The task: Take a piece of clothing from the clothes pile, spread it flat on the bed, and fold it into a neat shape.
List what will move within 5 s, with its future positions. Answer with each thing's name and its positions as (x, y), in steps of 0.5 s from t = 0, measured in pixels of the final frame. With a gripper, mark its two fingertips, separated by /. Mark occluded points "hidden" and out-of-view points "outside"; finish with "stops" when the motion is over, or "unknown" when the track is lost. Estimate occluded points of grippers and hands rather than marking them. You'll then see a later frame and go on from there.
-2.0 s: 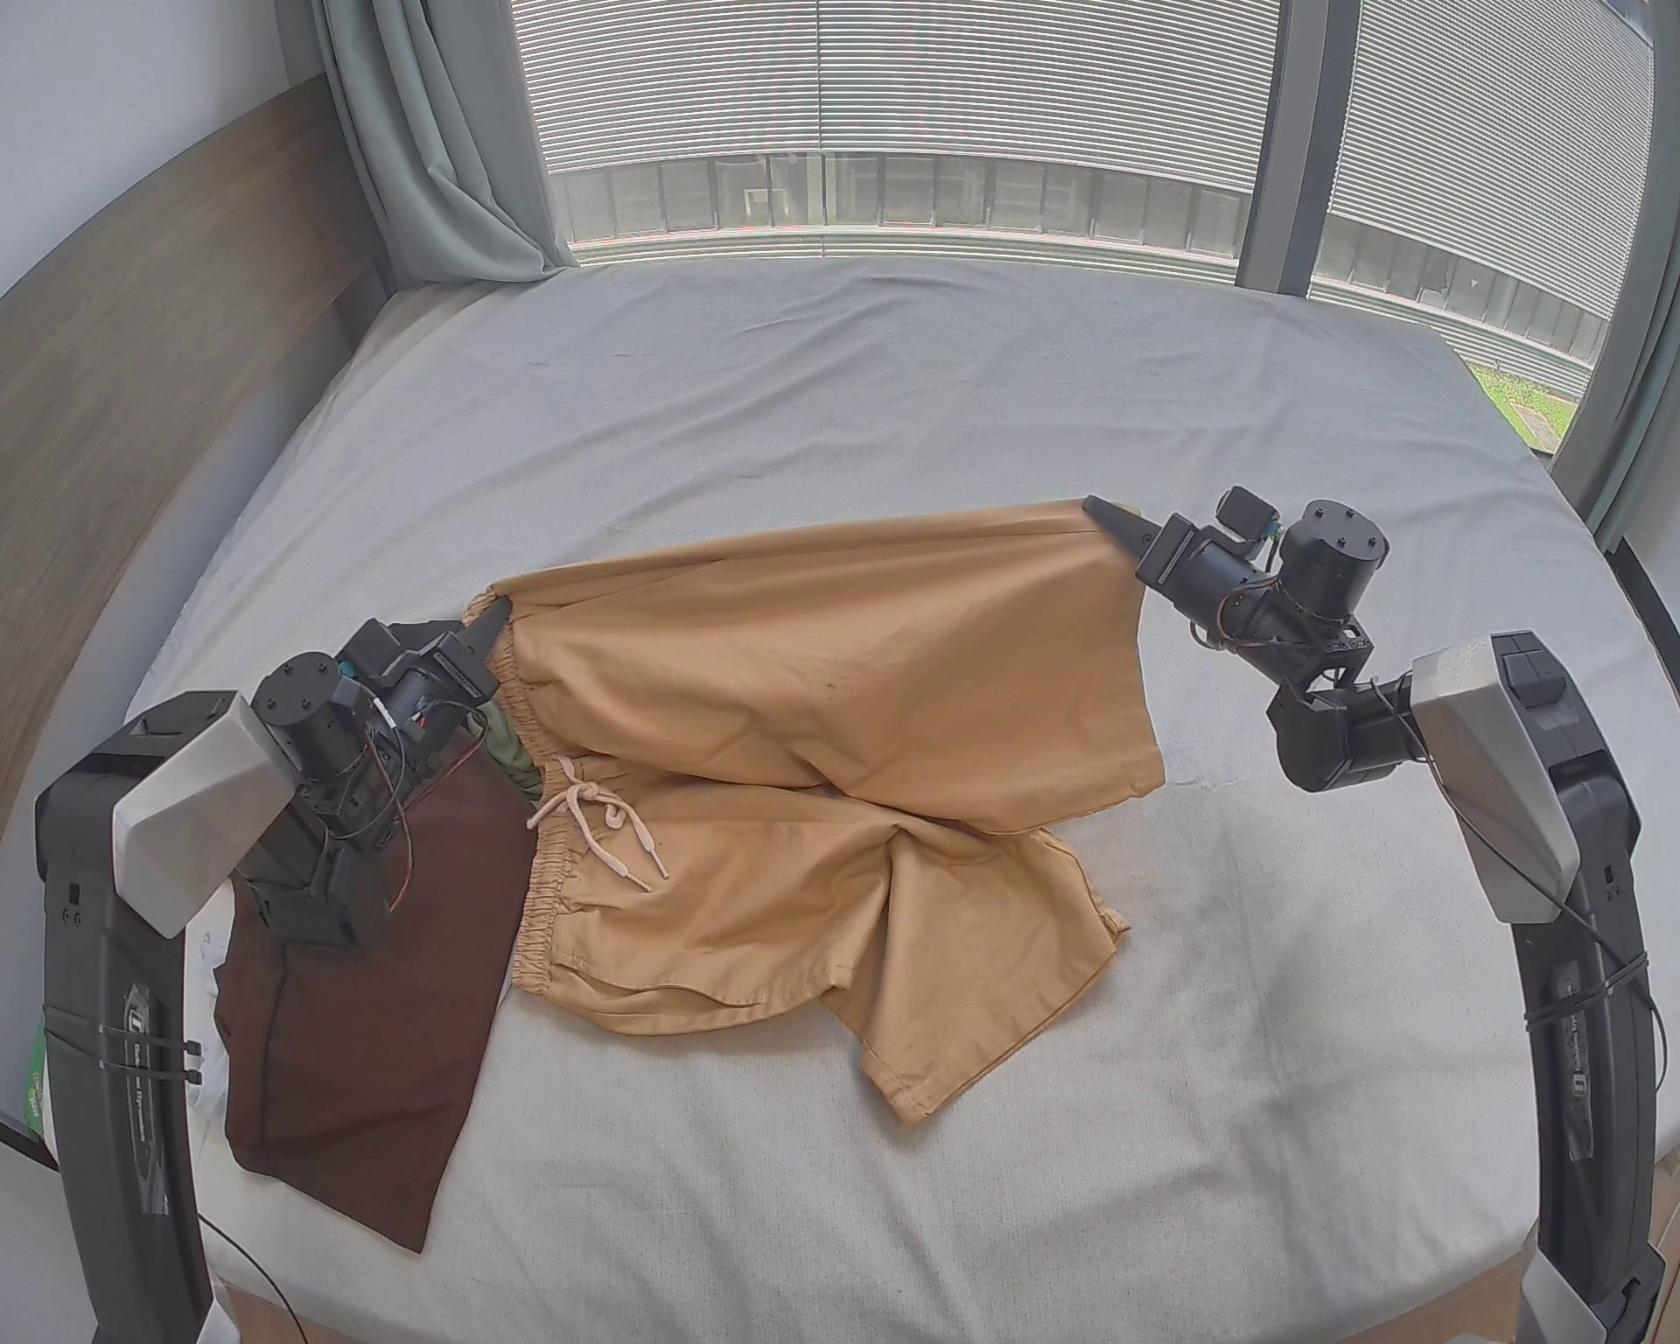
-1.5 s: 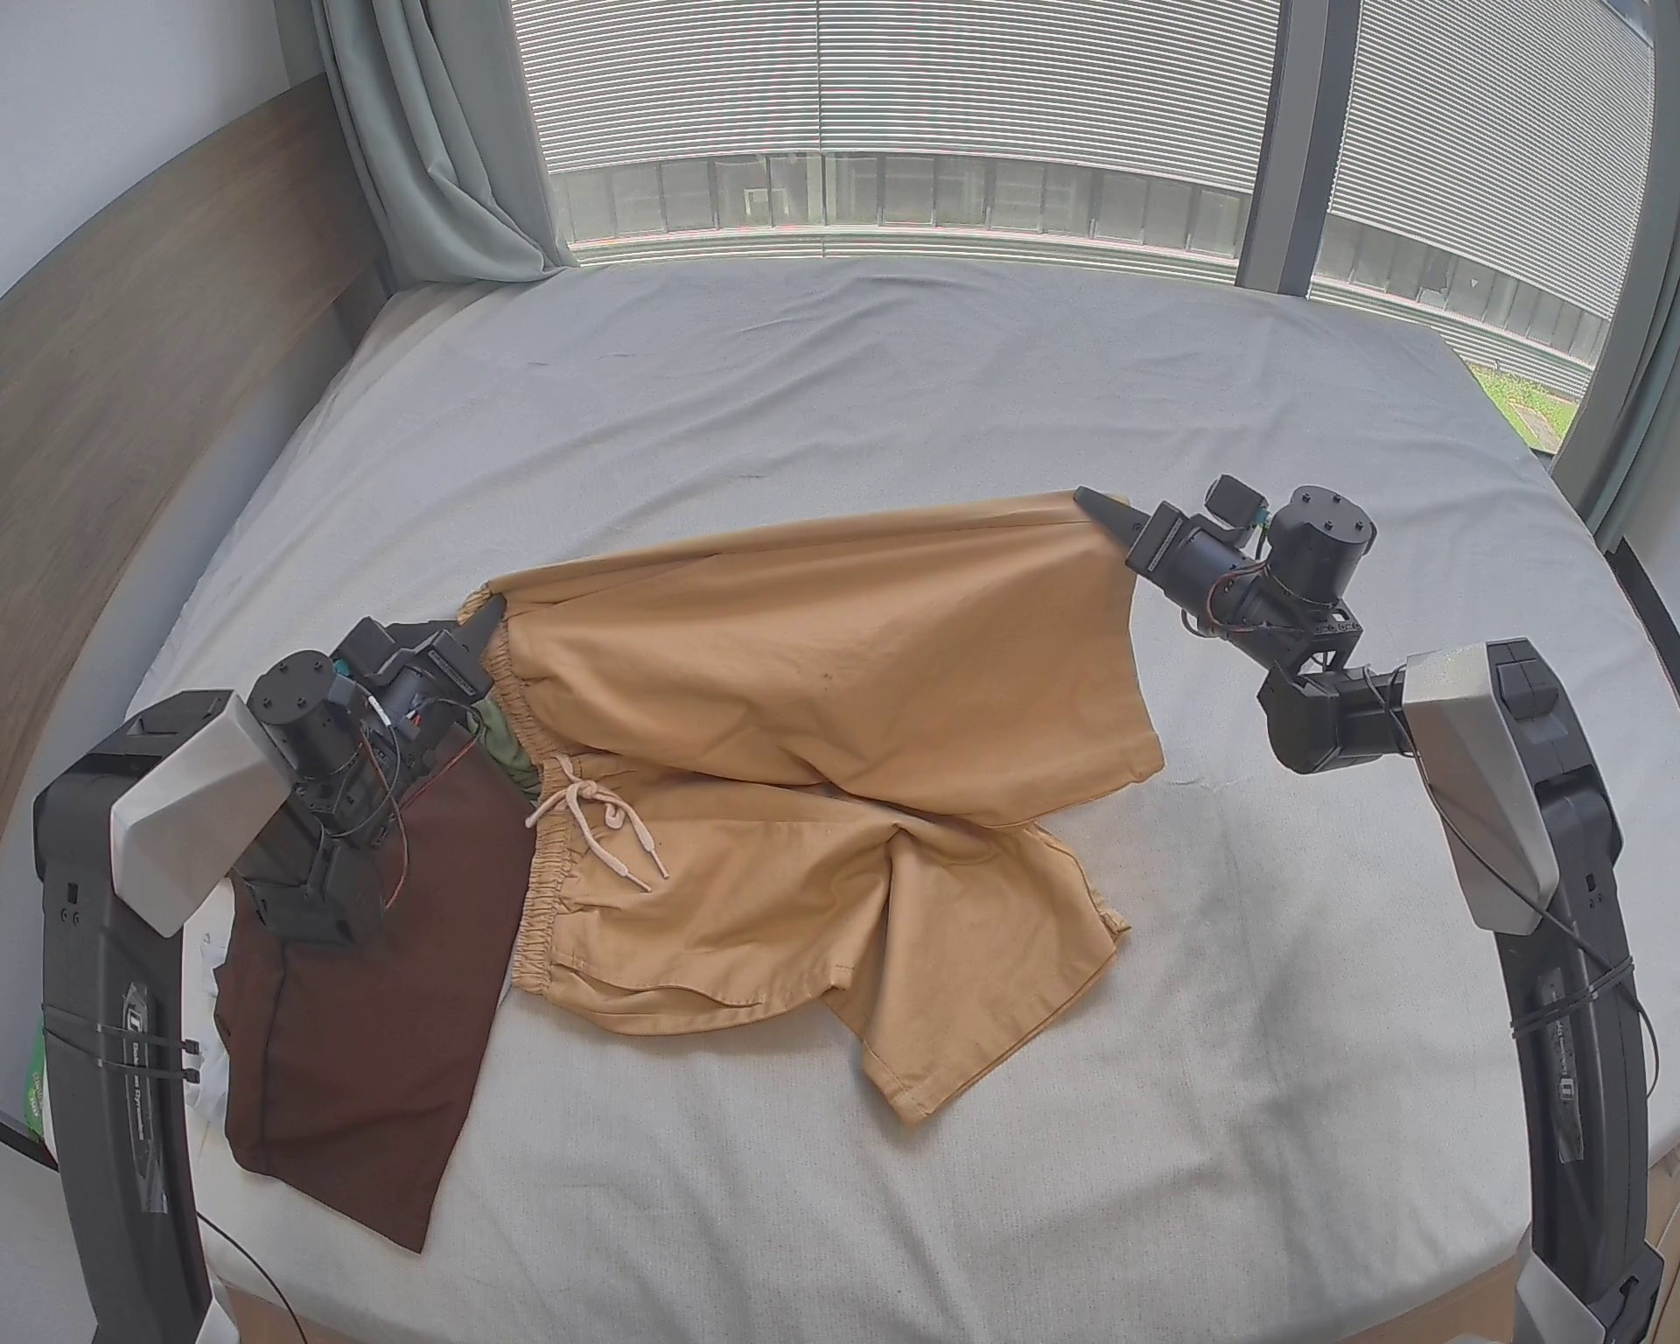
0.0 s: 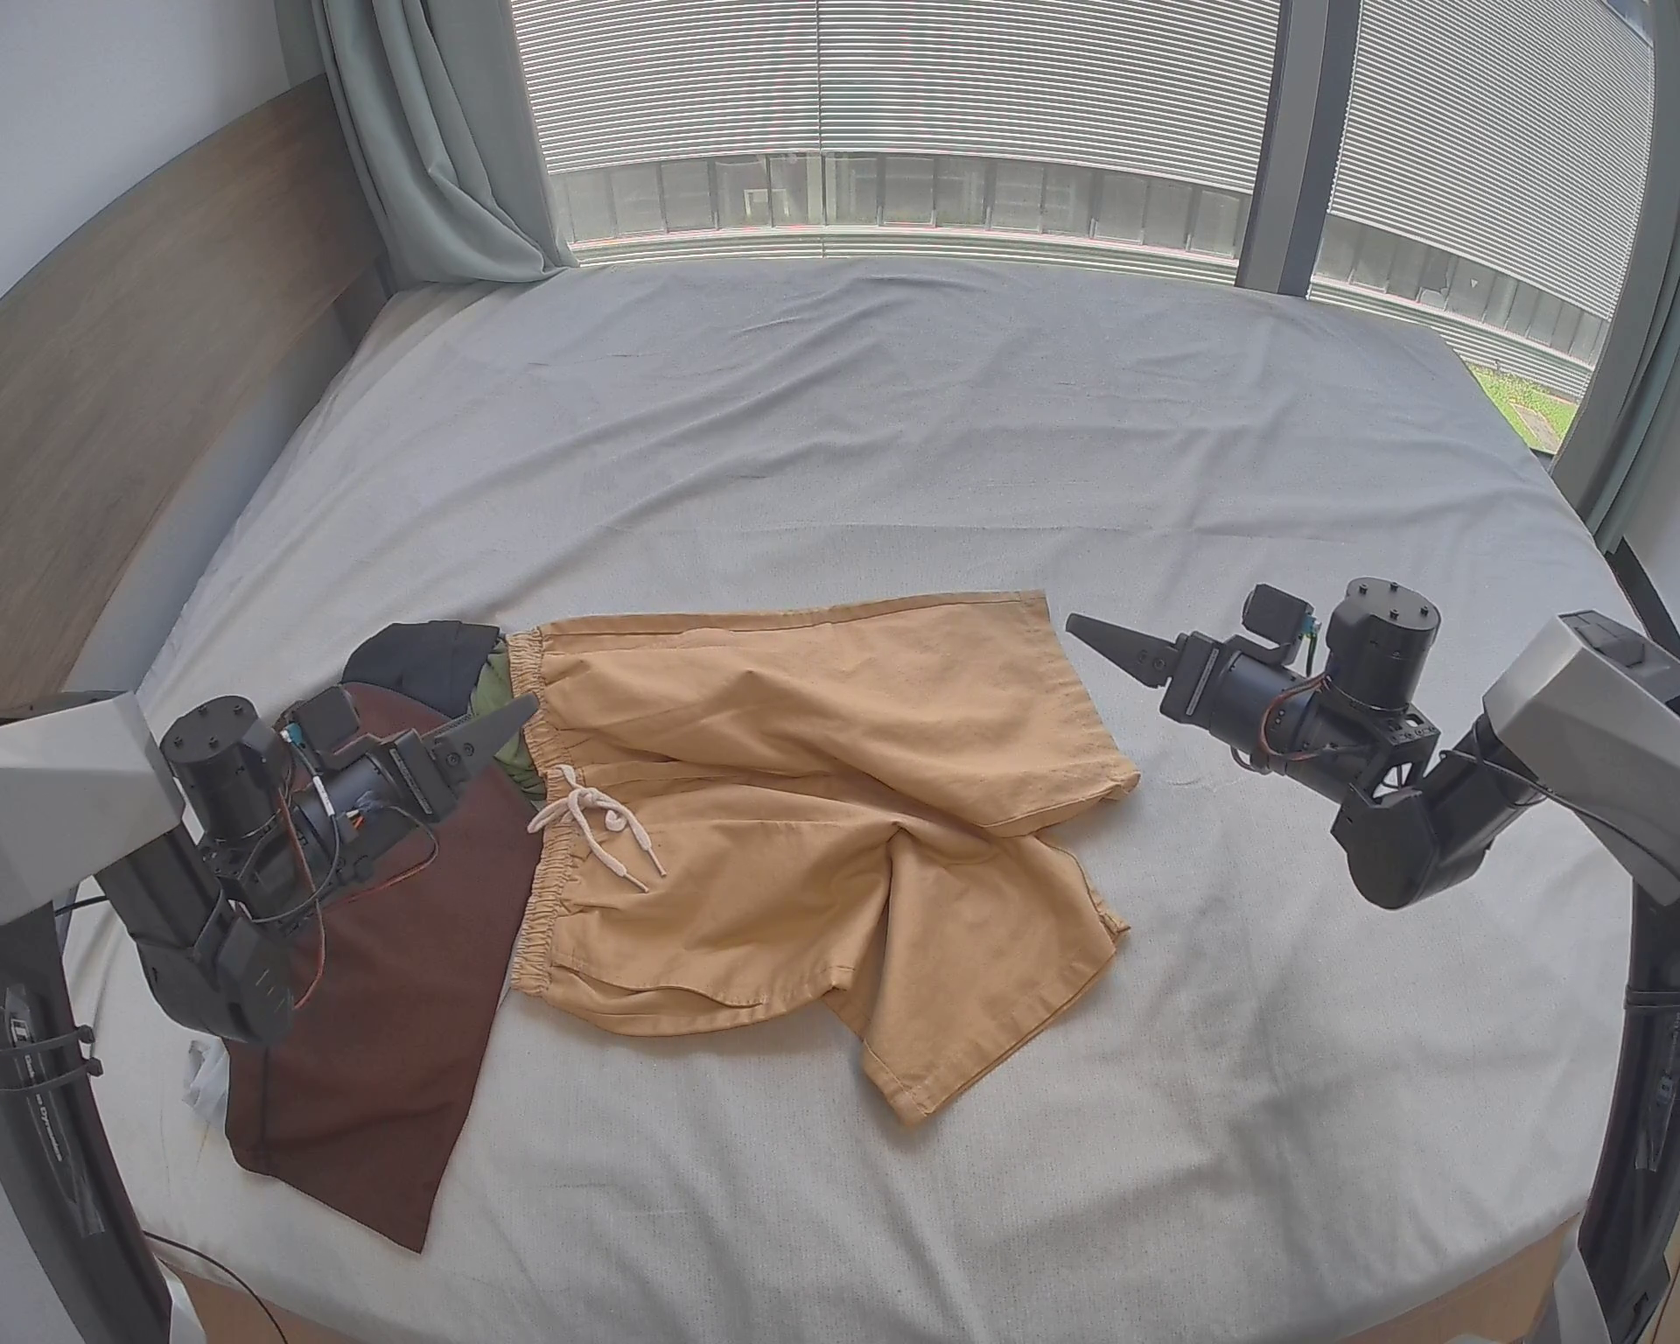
robot's left gripper: (470, 726)/(532, 710) (467, 747)/(538, 760) (478, 791)/(551, 807) (483, 809)/(556, 825) stops
robot's right gripper: (1077, 621)/(1136, 638) (1110, 695)/(1168, 699) (1114, 775)/(1173, 777) (1092, 850)/(1153, 851) (1073, 896)/(1133, 903) (1063, 938)/(1124, 947) (1027, 927)/(1081, 949) (1062, 876)/(1112, 902) (1084, 866)/(1115, 883) (1126, 838)/(1129, 840) (1139, 796)/(1141, 798)

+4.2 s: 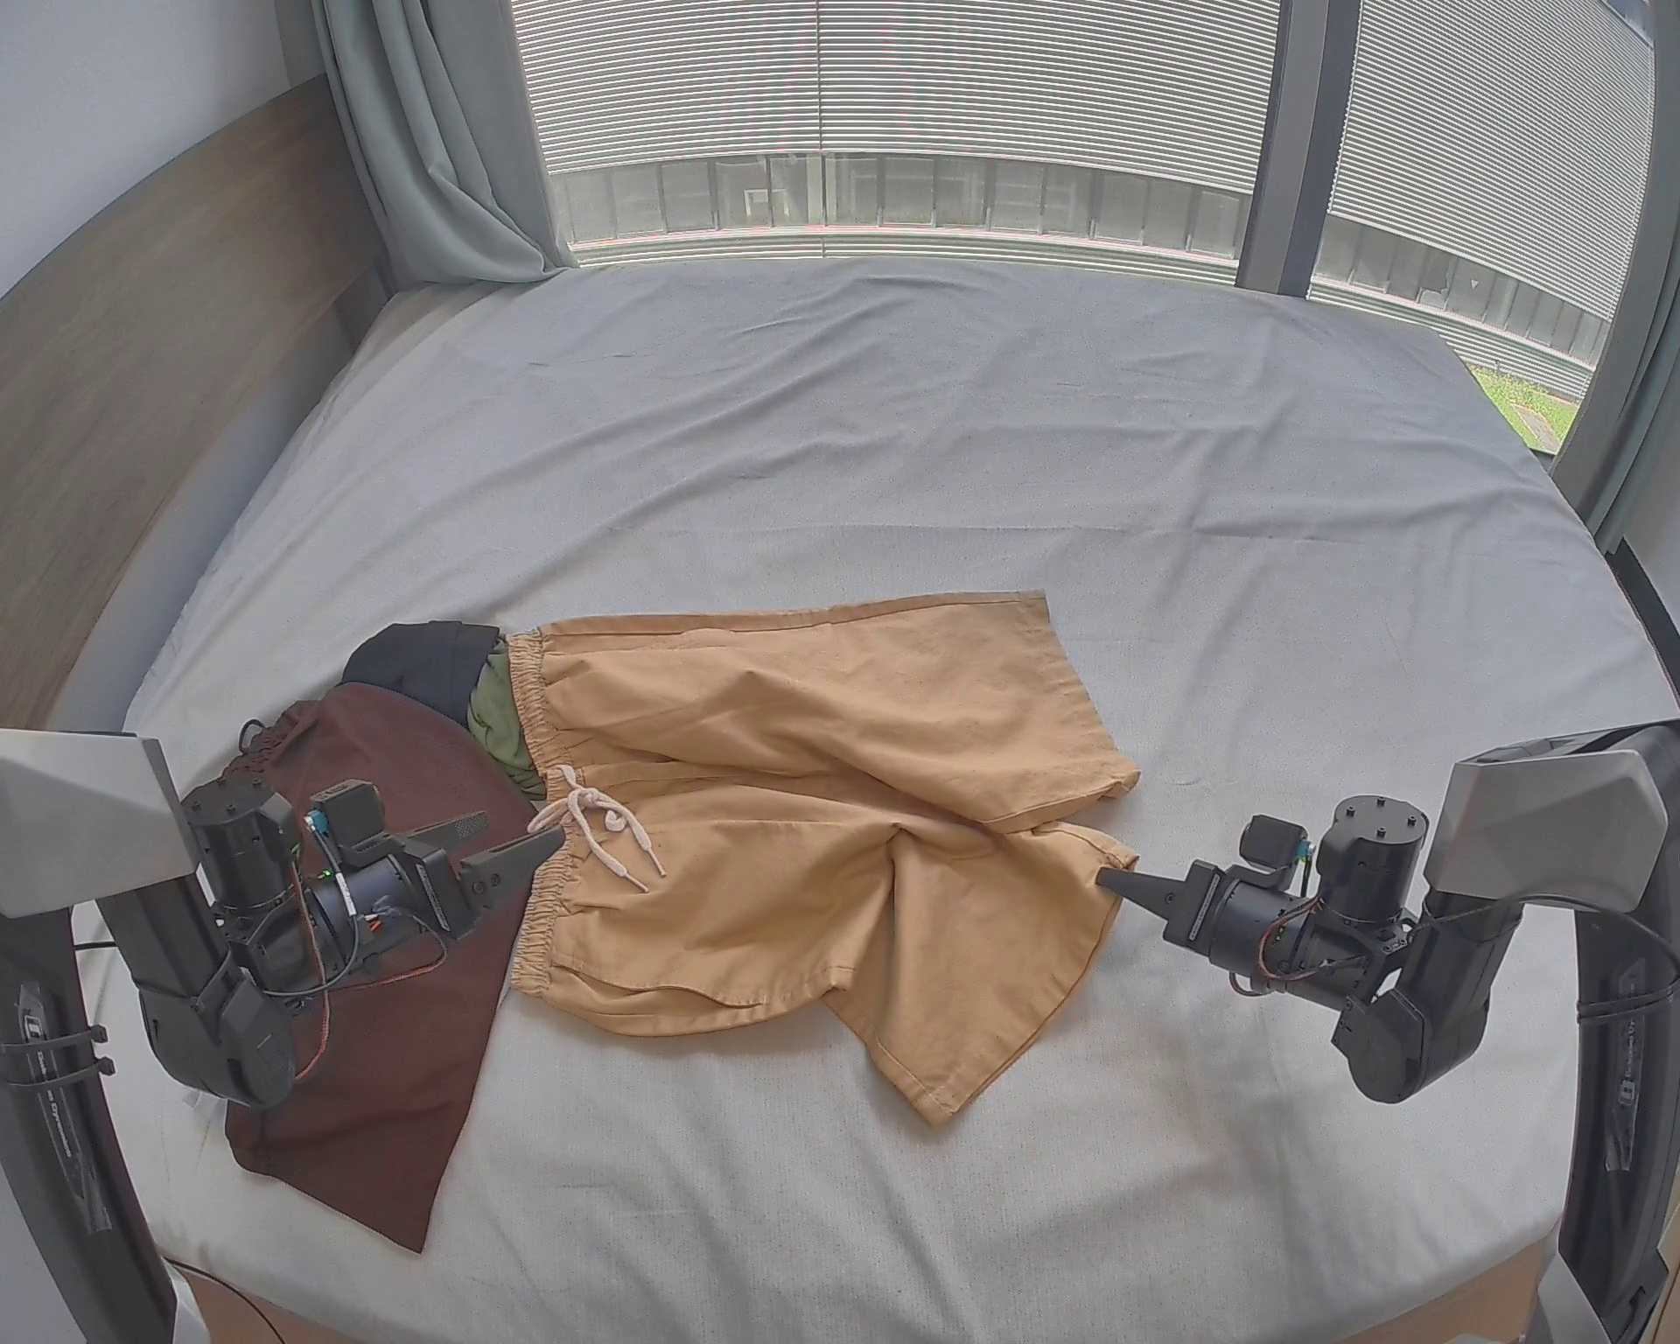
robot's right gripper: (1103, 869)/(1106, 871) (1138, 815)/(1140, 817) (1134, 798)/(1136, 799) (1133, 792)/(1139, 794) (1114, 790)/(1172, 805) (1085, 880)/(1150, 883) (1034, 985)/(1104, 977) (1023, 1040)/(1095, 1030) (987, 1036)/(1057, 1038) (1017, 1039)/(1023, 1039) (1021, 1038)/(1025, 1038)

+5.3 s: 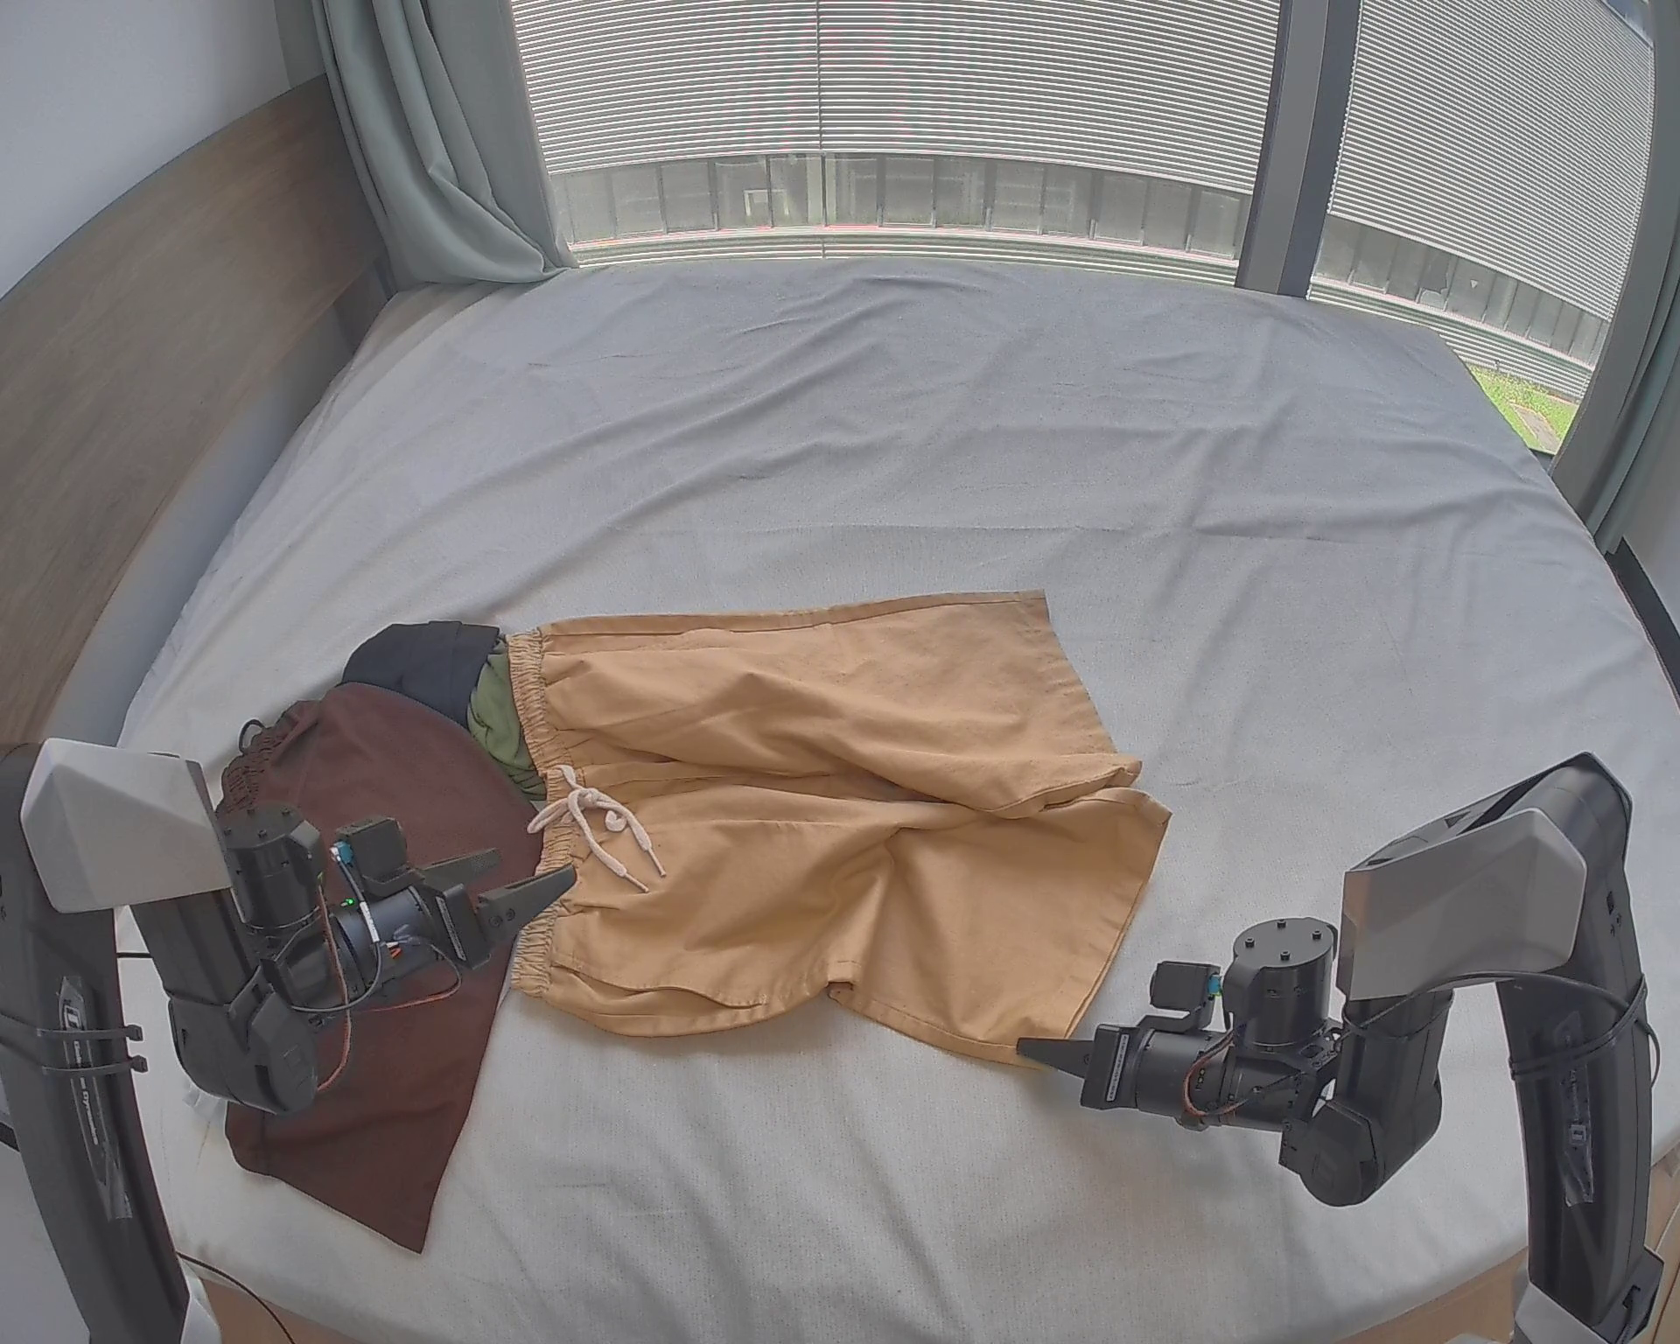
tan drawstring shorts: (830, 819) (830, 819) (830, 819) (830, 819) (835, 824) (843, 848) (843, 873) (843, 898) stops
robot's left gripper: (498, 856)/(570, 874) (508, 927)/(577, 942) (520, 987)/(587, 995) (546, 977)/(580, 979) (563, 984)/(568, 985) (557, 1025)/(562, 1026) (537, 1063)/(541, 1064) (504, 1103)/(509, 1105) (507, 1107)/(512, 1110) (482, 1093)/(548, 1125) (501, 1099)/(538, 1116)
robot's right gripper: (1022, 1039)/(1025, 1039) (1022, 1040)/(1026, 1040) (1022, 1041)/(1026, 1041) (1023, 1043)/(1027, 1043) (1051, 1060)/(1055, 1060) (1119, 1090)/(1124, 1090) (1139, 1099)/(1144, 1098) (1151, 1115)/(1155, 1113) (1166, 1117)/(1171, 1116) (1126, 1133)/(1197, 1109) (1125, 1132)/(1196, 1108)

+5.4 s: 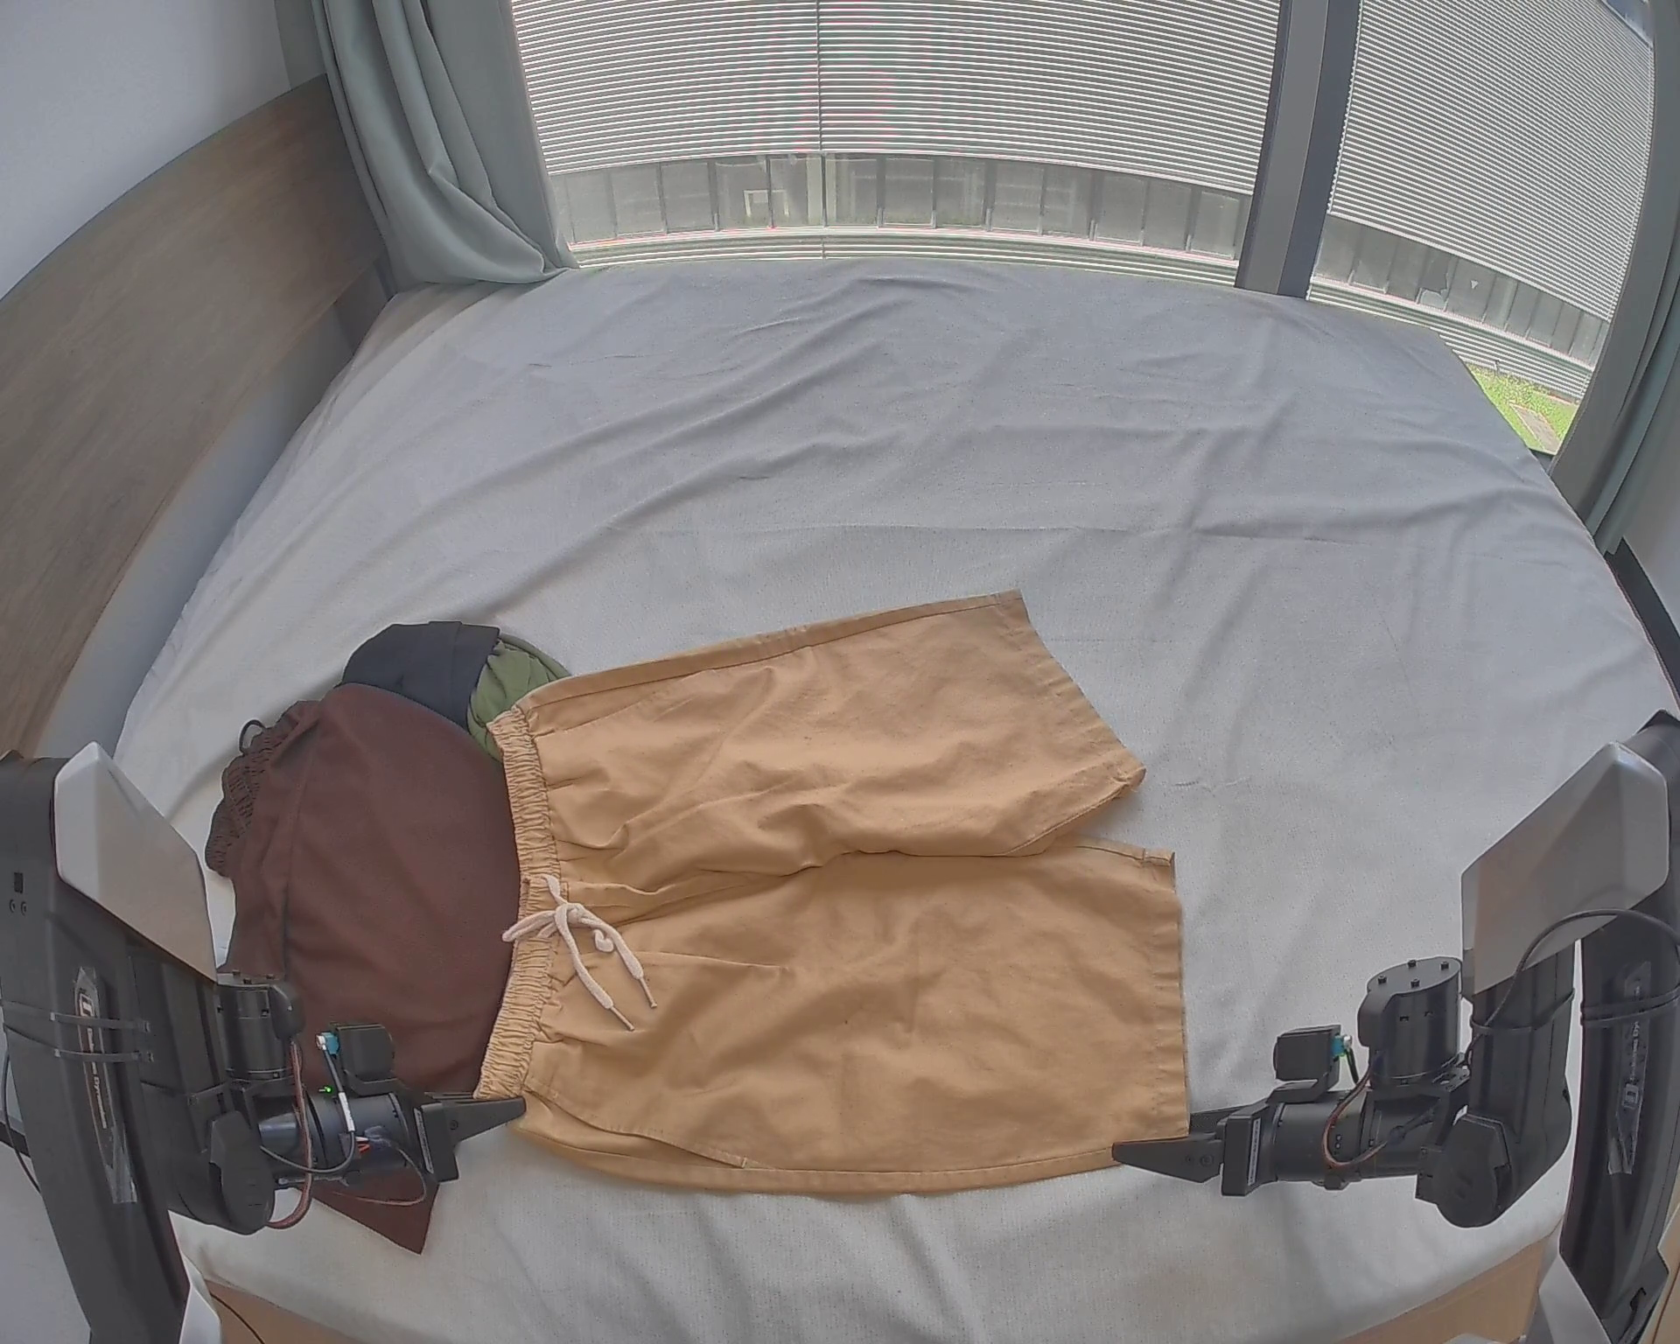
tan drawstring shorts: (845, 908) (845, 908) (845, 908) (848, 916) (848, 932) (848, 932) (851, 921) (851, 908) (852, 895) (854, 883) (854, 865)
robot's left gripper: (516, 1106)/(521, 1108) (518, 1108)/(522, 1110) (519, 1109)/(523, 1111) (525, 1135)/(529, 1138) (504, 1156)/(508, 1160) (510, 1159)/(514, 1162) (513, 1083)/(517, 1085) (524, 993)/(528, 994) (521, 953)/(524, 954) (517, 938)/(521, 939) (512, 919)/(516, 919)
robot's right gripper: (1117, 1146)/(1185, 1119) (1112, 1147)/(1180, 1119) (1144, 1127)/(1150, 1125) (1153, 1144)/(1156, 1142) (1164, 1165)/(1168, 1162) (1170, 1148)/(1174, 1145) (1173, 1081)/(1176, 1078) (1172, 1043)/(1176, 1040) (1176, 1026)/(1179, 1023) (1198, 1005)/(1201, 1001) (1209, 968)/(1211, 964)

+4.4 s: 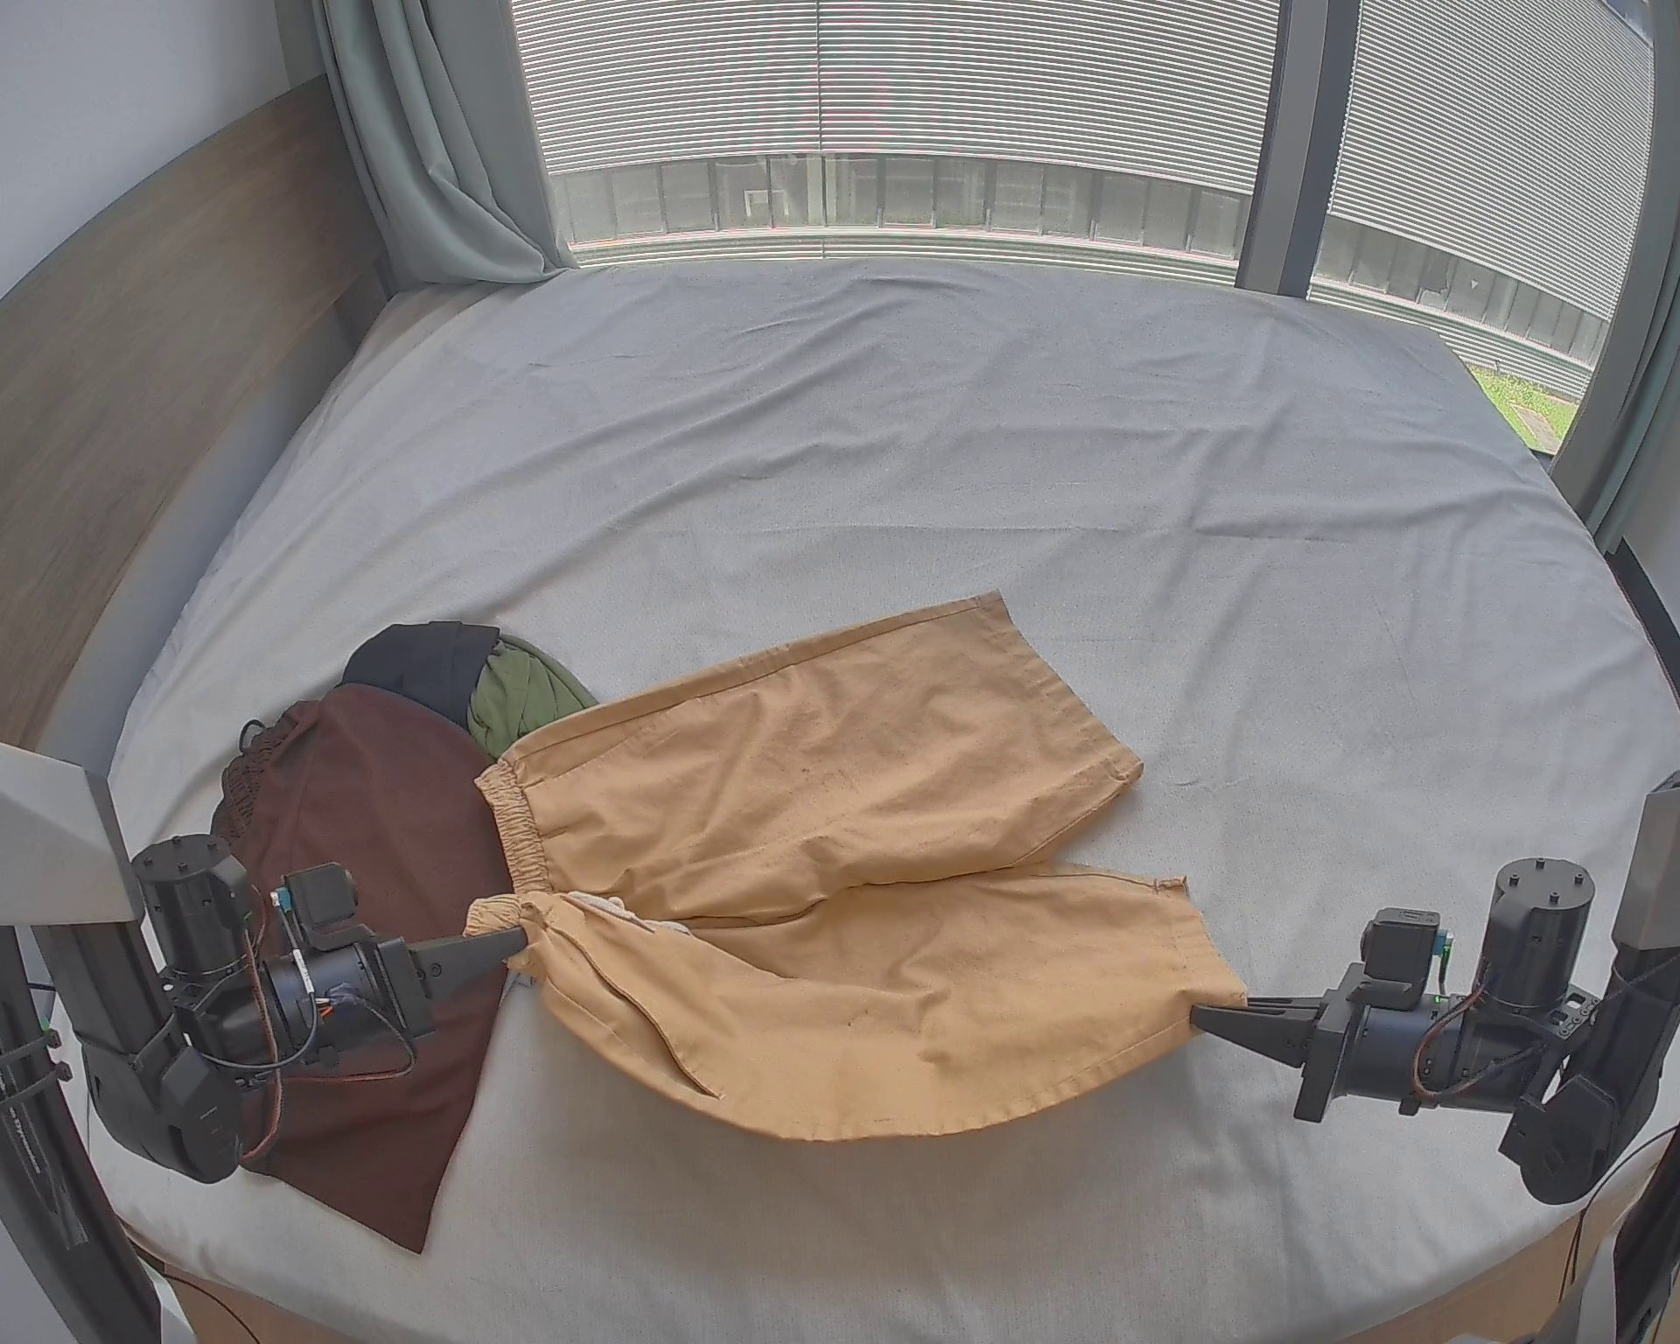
tan drawstring shorts: (853, 885) (855, 871) (847, 840) (833, 804) (838, 794) (838, 781) (833, 773) (826, 770) (822, 773) (814, 778) (809, 780)
robot's left gripper: (517, 938)/(521, 939) (514, 922)/(517, 922) (512, 905)/(516, 904) (503, 879)/(507, 877) (497, 862)/(501, 861) (485, 835)/(490, 833) (480, 812)/(484, 810) (487, 804)/(491, 801) (497, 800)/(502, 798) (477, 807)/(529, 777) (468, 800)/(527, 764)
robot's right gripper: (1195, 1009)/(1198, 1005) (1207, 978)/(1210, 975) (1201, 869)/(1204, 867) (1167, 721)/(1170, 721) (1131, 633)/(1134, 633) (1108, 583)/(1110, 584) (1080, 536)/(1083, 538) (1058, 548)/(1060, 550) (1039, 559)/(1042, 560) (1017, 555)/(1055, 572) (1002, 577)/(1056, 601)

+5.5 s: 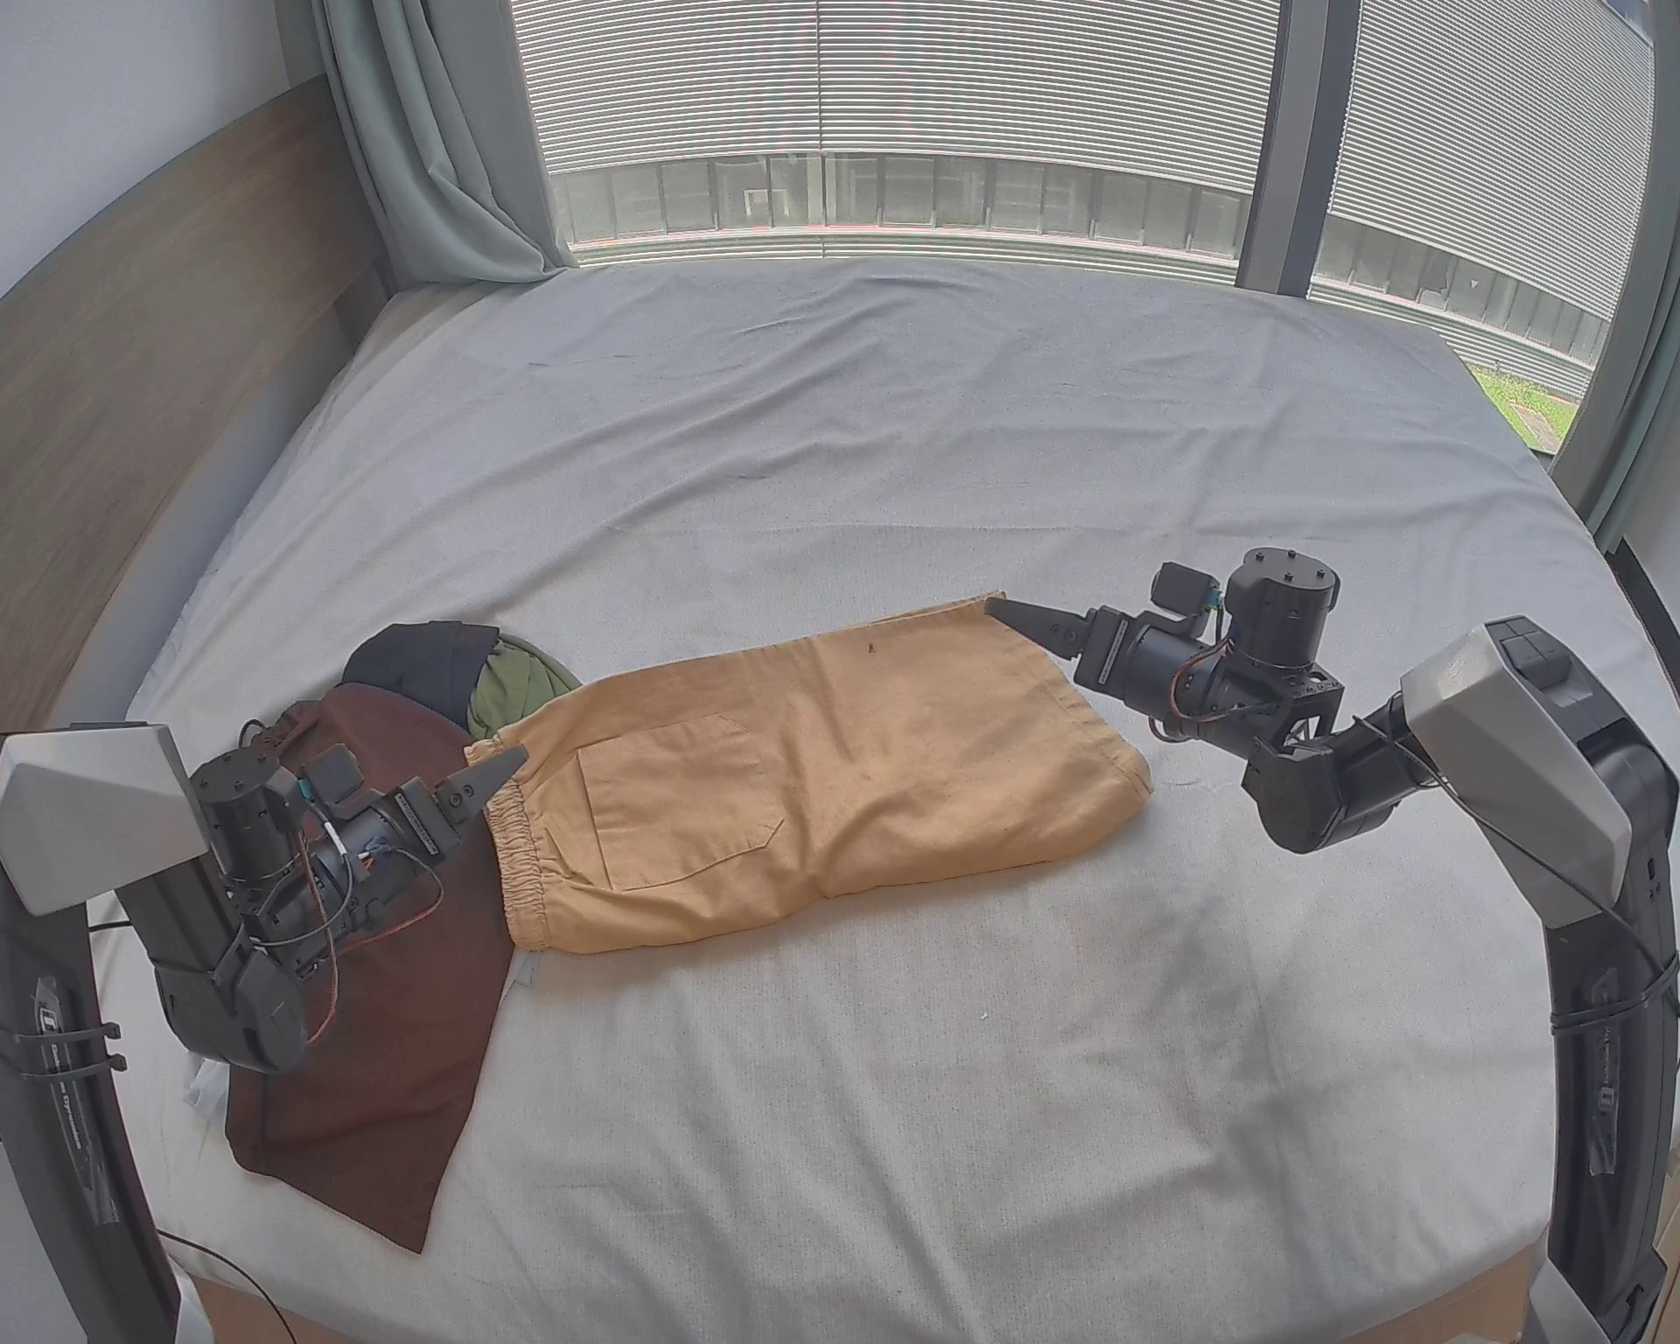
robot's right gripper: (991, 602)/(1051, 623) (1001, 637)/(1061, 658) (1041, 708)/(1093, 731) (1041, 786)/(1094, 808) (1027, 831)/(1081, 853) (974, 825)/(1033, 847) (927, 810)/(984, 842) (911, 808)/(962, 846) (933, 834)/(939, 838) (942, 840)/(945, 843) (948, 843)/(952, 845)

